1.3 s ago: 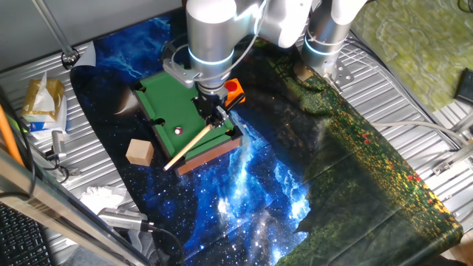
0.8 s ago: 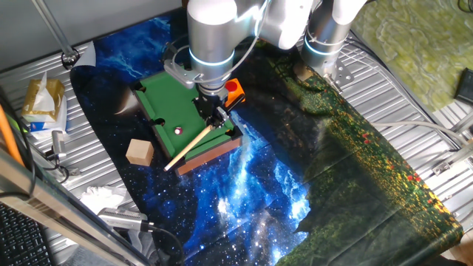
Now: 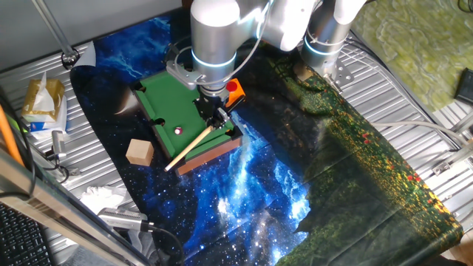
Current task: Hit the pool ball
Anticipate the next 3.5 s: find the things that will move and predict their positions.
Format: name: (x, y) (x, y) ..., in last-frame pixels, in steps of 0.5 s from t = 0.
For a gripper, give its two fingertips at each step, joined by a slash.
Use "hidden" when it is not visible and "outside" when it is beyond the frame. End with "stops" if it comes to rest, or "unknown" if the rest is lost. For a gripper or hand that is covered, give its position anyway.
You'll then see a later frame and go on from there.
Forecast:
gripper: (214, 130)/(210, 128) (214, 131)/(210, 128) (215, 131)/(206, 125) (217, 122)/(202, 112) (212, 115)/(209, 113) stops

